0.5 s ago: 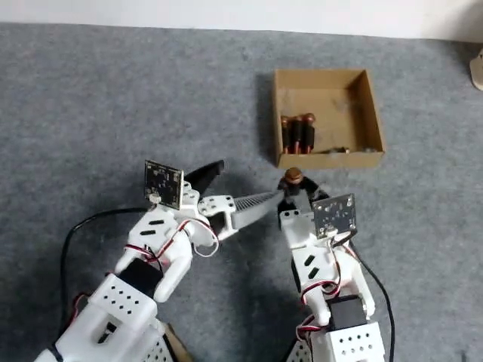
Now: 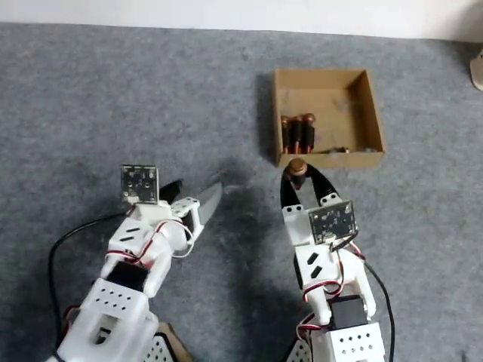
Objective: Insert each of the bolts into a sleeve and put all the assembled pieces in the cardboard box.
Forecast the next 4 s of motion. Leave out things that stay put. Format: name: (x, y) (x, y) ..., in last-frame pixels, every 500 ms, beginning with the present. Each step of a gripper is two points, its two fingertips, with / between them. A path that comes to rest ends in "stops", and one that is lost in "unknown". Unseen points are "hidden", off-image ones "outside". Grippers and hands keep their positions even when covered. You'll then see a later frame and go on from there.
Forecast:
copper bolt in black sleeve: (297, 173) (305, 150) (313, 127) (321, 113) (323, 129) stops
left gripper: (182, 182)/(221, 183) (180, 184)/(219, 186) (179, 186)/(218, 189) (177, 188)/(217, 191) (177, 188)/(217, 191) (177, 190)/(210, 193) (169, 201)/(186, 203) (142, 217)/(150, 218) (112, 230)/(119, 231)
right gripper: (287, 172)/(306, 167) (296, 151)/(314, 148) (305, 131)/(321, 128) (314, 120)/(329, 118) (313, 130)/(332, 128) (312, 150)/(333, 147) (315, 195)/(331, 193) (318, 231)/(329, 231) (321, 251)/(330, 250)

